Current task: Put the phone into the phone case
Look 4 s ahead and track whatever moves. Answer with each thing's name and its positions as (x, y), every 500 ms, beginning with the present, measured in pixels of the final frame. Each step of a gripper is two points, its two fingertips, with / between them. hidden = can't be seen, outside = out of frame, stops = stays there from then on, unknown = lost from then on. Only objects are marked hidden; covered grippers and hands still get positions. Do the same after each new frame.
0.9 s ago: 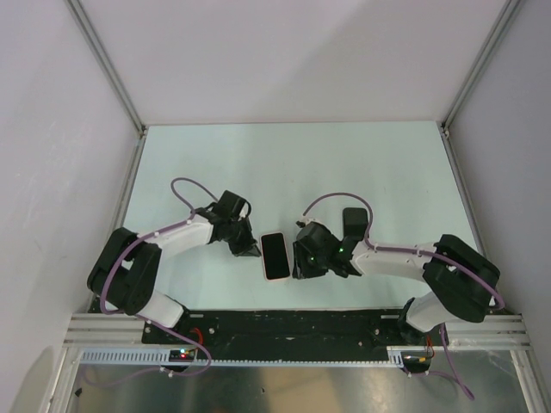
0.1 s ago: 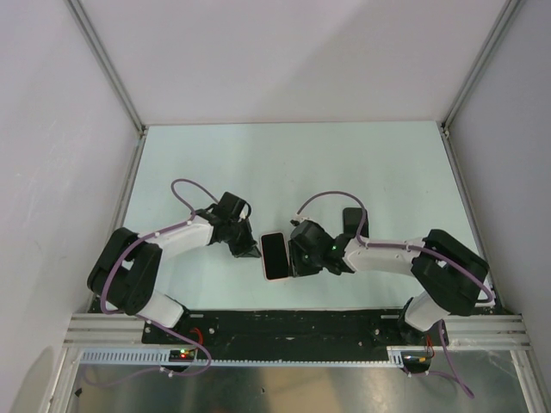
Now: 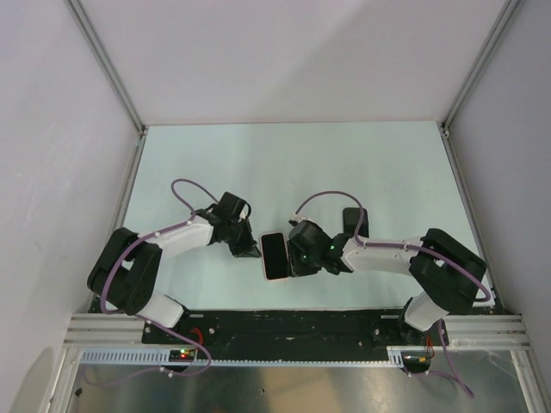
black phone in pink case: (275, 256) (275, 256) (275, 256) (275, 256) (274, 256) (304, 236) (317, 228) stops
robot's left gripper: (260, 255)/(260, 255) (260, 255)/(260, 255) (246, 240)/(248, 239) (233, 236)/(237, 233) (233, 236)/(236, 234) (233, 236)/(236, 234) (233, 236)/(236, 234) (221, 215)/(244, 202) (204, 193)/(229, 184)
robot's right gripper: (288, 274)/(295, 272) (286, 274)/(293, 272) (267, 254)/(291, 249) (263, 259)/(290, 251) (267, 258)/(284, 253) (298, 234)/(318, 233) (306, 228)/(330, 226) (308, 199)/(338, 199) (317, 184)/(346, 184)

